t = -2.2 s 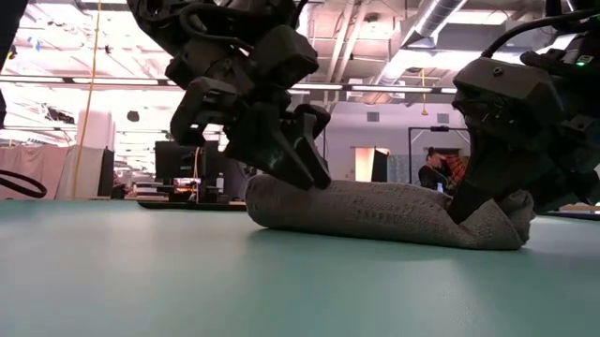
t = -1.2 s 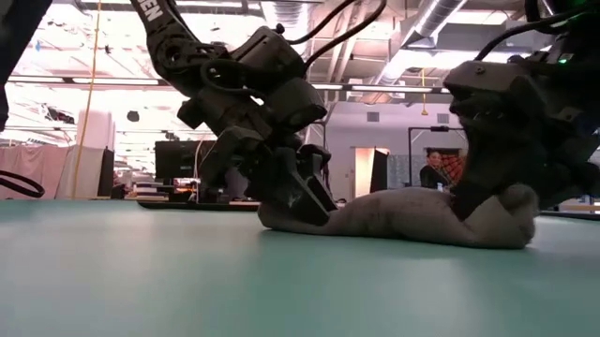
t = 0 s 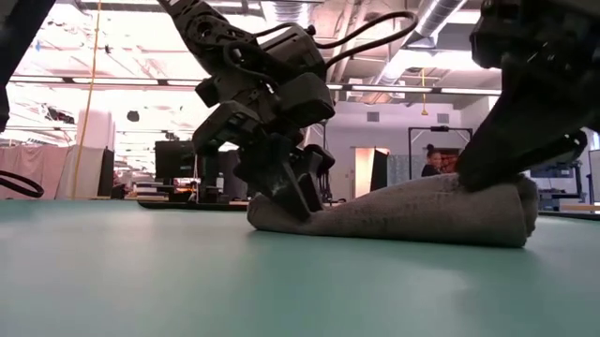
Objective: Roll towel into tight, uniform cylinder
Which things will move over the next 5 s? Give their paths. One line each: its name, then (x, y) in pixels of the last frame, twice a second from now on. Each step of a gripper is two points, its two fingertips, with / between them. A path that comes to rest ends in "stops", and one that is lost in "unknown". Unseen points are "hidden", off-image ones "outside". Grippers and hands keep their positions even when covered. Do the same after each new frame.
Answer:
gray rolled towel: (403, 212) (382, 219) (386, 219) (389, 219) (389, 219) (405, 214) (402, 214) (397, 216) (389, 218) (395, 219) (420, 218)
robot's left gripper: (301, 233)/(286, 231) (296, 225)/(280, 221) (266, 176)/(252, 168) (307, 167)/(298, 168) (339, 192)/(328, 195) (331, 203)/(322, 206) (325, 207)/(315, 210) (323, 209)/(313, 211) (323, 208)/(312, 210) (362, 155)/(353, 153) (396, 214)/(393, 218)
robot's right gripper: (451, 176)/(457, 190) (444, 243)/(451, 245) (479, 275)/(486, 278) (483, 276)/(489, 279) (474, 260)/(482, 266) (521, 167)/(487, 181) (572, 203)/(505, 184) (535, 217)/(486, 188) (508, 242)/(485, 222) (514, 234)/(513, 234) (552, 229)/(551, 229)

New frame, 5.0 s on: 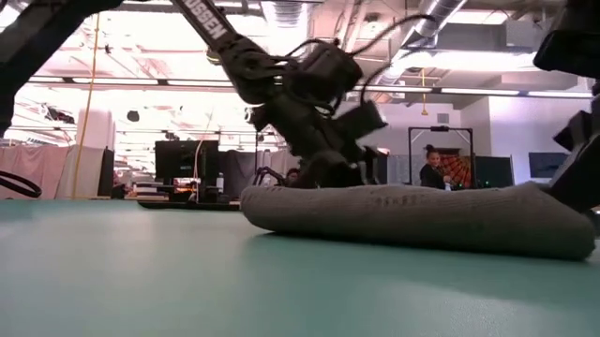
gray rolled towel: (420, 218) (443, 215) (448, 213) (452, 212) (452, 212) (452, 212) (452, 212) (444, 202) (428, 195) (410, 197) (397, 198)
robot's left gripper: (396, 214)/(393, 218) (385, 214)/(383, 216) (405, 126)/(394, 118) (325, 78)/(324, 78) (337, 147)/(318, 156) (348, 165)/(324, 185) (362, 200)/(344, 221) (335, 203)/(334, 203) (289, 221)/(289, 221) (287, 195)/(287, 194) (288, 190)/(288, 190)
robot's right gripper: (552, 229)/(551, 229) (590, 234)/(590, 235) (580, 232)/(581, 233) (572, 230)/(573, 232) (574, 233)/(575, 234) (576, 234)/(577, 236) (577, 235)/(578, 236) (571, 227)/(572, 229) (547, 215)/(558, 235) outside (458, 121)/(444, 134)

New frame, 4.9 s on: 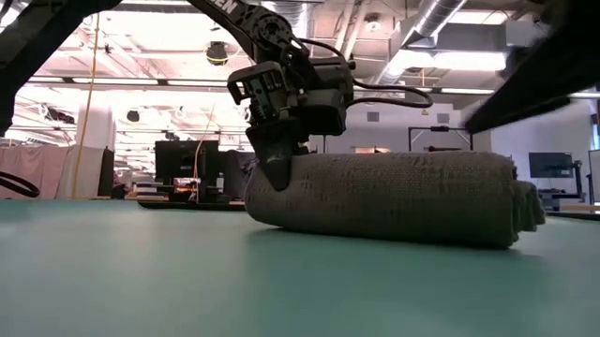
gray rolled towel: (396, 198) (403, 200) (397, 207) (390, 199) (393, 210) (394, 213) (400, 213) (409, 213) stops
robot's left gripper: (288, 190)/(288, 189) (293, 190)/(292, 189) (286, 205)/(286, 204) (244, 183)/(243, 181) (271, 209)/(255, 188) (332, 178)/(320, 162) (351, 205)/(347, 204) (334, 227)/(334, 228) (348, 134)/(346, 131) (323, 200)/(322, 200) (301, 228)/(301, 228)
robot's right gripper: (487, 112)/(469, 132) (443, 149)/(438, 163) (460, 233)/(456, 225) (452, 152)/(452, 154) (465, 235)/(466, 238) (471, 247)/(472, 249) (471, 257)/(472, 259) (484, 262)/(485, 265) (470, 258)/(472, 261) (468, 257)/(470, 260) (443, 235)/(453, 248)

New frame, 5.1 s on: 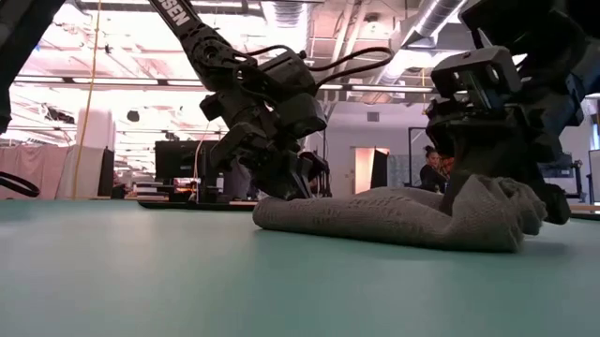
gray rolled towel: (407, 216) (412, 212) (413, 212) (414, 215) (415, 218) (415, 218) (415, 219) (416, 219) (419, 217) (422, 216) (424, 215)
robot's left gripper: (301, 228)/(301, 228) (295, 233)/(295, 233) (293, 235)/(293, 235) (279, 241)/(279, 241) (224, 199)/(224, 199) (246, 99)/(245, 99) (301, 165)/(273, 180) (303, 224)/(272, 248) (282, 251)/(279, 253) stops
robot's right gripper: (444, 229)/(456, 247) (471, 172)/(483, 192) (430, 156)/(434, 172) (451, 231)/(454, 236) (487, 242)/(491, 247) (482, 241)/(485, 246) (481, 240)/(483, 245) (477, 232)/(480, 238) (469, 157)/(470, 166) (494, 135)/(493, 146) (492, 58)/(469, 109)

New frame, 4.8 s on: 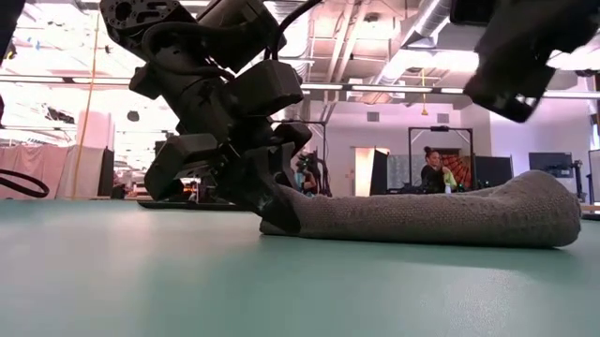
gray rolled towel: (424, 215) (424, 215) (424, 216) (419, 220) (391, 216) (381, 213) (377, 209) (375, 209) (375, 210) stops
robot's left gripper: (284, 246)/(280, 249) (283, 247)/(278, 250) (283, 247)/(278, 250) (281, 248)/(276, 251) (220, 236)/(213, 233) (127, 232)/(116, 224) (178, 161)/(157, 145) (315, 88)/(293, 78) (348, 156)/(327, 153) (345, 195)/(335, 197) (316, 226)/(316, 226)
robot's right gripper: (482, 55)/(470, 97) (484, 114)/(468, 136) (553, 201)/(523, 191) (534, 282)/(512, 255) (551, 293)/(546, 291) (530, 258)/(529, 262) (518, 297)/(518, 300) (489, 296)/(490, 299) (484, 296)/(485, 299) (463, 290)/(469, 301) (442, 198)/(457, 235)

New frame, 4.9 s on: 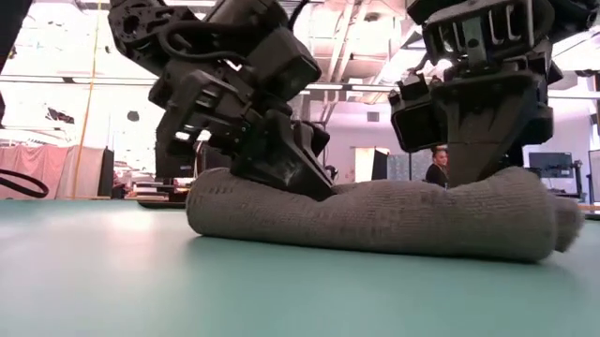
gray rolled towel: (382, 215) (354, 209) (345, 208) (342, 214) (319, 192) (329, 203) (339, 213) (339, 214) (341, 217) (349, 213) (328, 211)
robot's left gripper: (320, 222)/(319, 222) (308, 232)/(308, 232) (304, 231)/(304, 231) (301, 227)/(300, 227) (293, 134)/(292, 134) (238, 204)/(228, 203) (259, 70)/(231, 59) (311, 157)/(278, 178) (308, 215)/(274, 240) (285, 247)/(278, 251) (255, 240)/(248, 236)
robot's right gripper: (449, 224)/(464, 261) (463, 140)/(470, 169) (429, 152)/(420, 162) (429, 240)/(421, 235) (424, 234)/(422, 239) (436, 240)/(436, 249) (436, 250)/(438, 258) (432, 249)/(435, 258) (423, 246)/(426, 255) (404, 218)/(415, 252) (429, 142)/(434, 176)

